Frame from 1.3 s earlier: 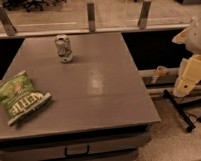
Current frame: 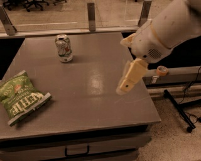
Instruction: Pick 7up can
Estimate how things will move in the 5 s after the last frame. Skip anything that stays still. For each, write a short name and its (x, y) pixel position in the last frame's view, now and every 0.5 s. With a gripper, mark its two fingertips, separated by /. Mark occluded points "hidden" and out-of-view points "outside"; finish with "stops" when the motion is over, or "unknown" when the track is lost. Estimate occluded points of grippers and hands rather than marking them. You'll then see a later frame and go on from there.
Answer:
7up soda can: (64, 49) (64, 49) (64, 49) (64, 49) (64, 49) (64, 49) (63, 49) (62, 49) (62, 46) (61, 41) (61, 36)
robot gripper: (119, 92)/(121, 42) (96, 82)/(103, 40) (83, 76)/(94, 36) (79, 73)/(95, 37) (73, 68)/(92, 38) (66, 64)/(86, 39) (61, 61)/(76, 42) (56, 59)/(67, 45) (54, 55)/(63, 43) (53, 50)/(62, 38) (53, 45)/(62, 33)

